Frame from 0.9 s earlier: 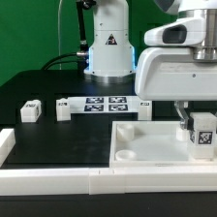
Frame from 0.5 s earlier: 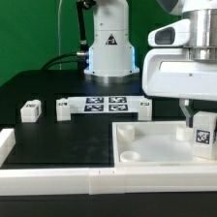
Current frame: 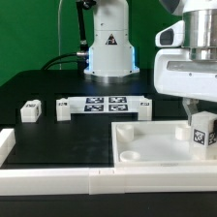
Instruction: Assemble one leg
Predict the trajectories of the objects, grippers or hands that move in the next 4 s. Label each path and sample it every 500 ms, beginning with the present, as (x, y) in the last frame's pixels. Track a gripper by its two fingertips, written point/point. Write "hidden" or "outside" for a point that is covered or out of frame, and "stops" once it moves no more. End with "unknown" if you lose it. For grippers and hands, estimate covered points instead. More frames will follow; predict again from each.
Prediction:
white table leg: (204, 136) (205, 136) (205, 136) (205, 136) (205, 135) (207, 133) (201, 134) (178, 132) (181, 132)
white square tabletop: (166, 147) (166, 147) (166, 147) (166, 146) (166, 145) (166, 144) (163, 143) (146, 137) (146, 142)
gripper: (198, 126)/outside (188, 127)/outside (192, 130)/outside (195, 131)/outside (201, 130)/(212, 127) (198, 128)/(215, 127) (190, 128)/(210, 131) (171, 124)/(187, 130) (163, 121)/(195, 133)

